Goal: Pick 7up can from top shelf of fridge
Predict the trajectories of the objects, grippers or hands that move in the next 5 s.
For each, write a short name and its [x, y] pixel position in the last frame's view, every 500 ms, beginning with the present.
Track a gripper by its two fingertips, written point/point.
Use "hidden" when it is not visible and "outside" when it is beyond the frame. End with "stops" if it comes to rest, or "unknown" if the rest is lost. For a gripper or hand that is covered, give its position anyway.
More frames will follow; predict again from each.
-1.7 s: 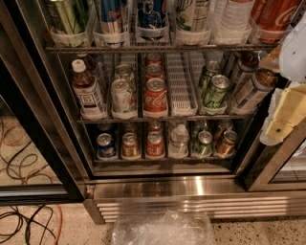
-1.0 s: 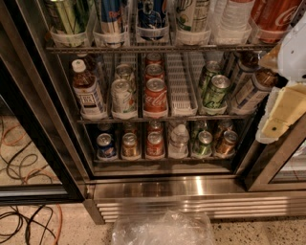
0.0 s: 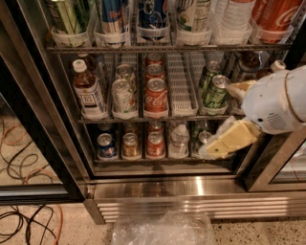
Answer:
robot gripper with yellow fingers: [202, 153]/[228, 88] [197, 147]/[230, 84] [188, 144]/[230, 85] [177, 142]/[229, 89] [166, 140]/[229, 93] [184, 126]/[249, 98] [212, 116]/[280, 105] [226, 112]/[294, 108] [196, 117]/[260, 109] [173, 121]/[234, 108] [163, 119]/[226, 102]

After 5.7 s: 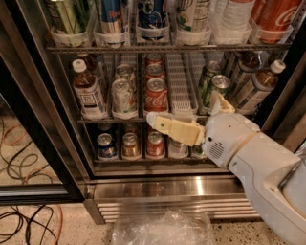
robot gripper with yellow fingers: [149, 118]/[214, 93] [169, 104]/[241, 84] [172, 98]/[247, 79] [168, 96]/[244, 75] [165, 95]/[246, 71] [162, 94]/[247, 66] [155, 83]/[244, 59] [158, 80]/[249, 57] [154, 78]/[244, 56] [150, 68]/[240, 50] [148, 63]/[239, 46]

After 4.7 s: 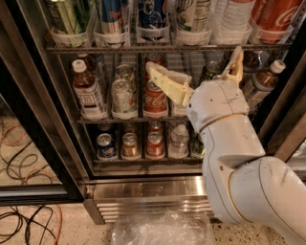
robot gripper with yellow fingers: [149, 65]/[239, 48] [147, 62]/[239, 45] [148, 51]/[238, 36] [148, 47]/[238, 31] [155, 38]/[229, 24] [161, 36]/[222, 23] [161, 30]/[216, 18] [159, 28]/[213, 15] [160, 27]/[217, 13] [164, 19]/[221, 7] [169, 11]/[225, 0]

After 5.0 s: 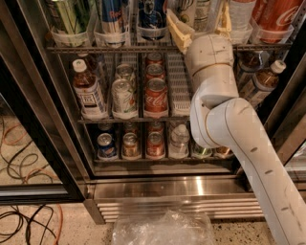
white 7up can: [193, 16] [193, 16] [193, 16] [193, 16] [193, 15] [194, 14] [196, 11] hidden hidden hidden [196, 1]
robot gripper with yellow fingers: [169, 11]/[225, 0] [166, 7]/[225, 0] [167, 4]/[220, 0] [171, 2]/[215, 0] [174, 2]/[213, 0] [174, 2]/[214, 0] [175, 0]/[217, 0] [175, 0]/[217, 0] [175, 0]/[218, 0] [174, 0]/[218, 0] [172, 0]/[219, 0]

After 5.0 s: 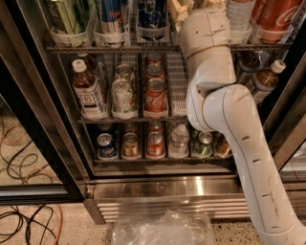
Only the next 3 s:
white 7up can: [196, 1] [197, 11] [197, 24] [196, 39] [196, 43] [195, 68] [202, 97]
robot gripper with yellow fingers: [172, 0]/[219, 0] [172, 0]/[222, 0] [172, 14]/[221, 10] [172, 36]/[218, 24] [172, 43]/[217, 28] [172, 66]/[215, 51] [180, 96]/[222, 78]

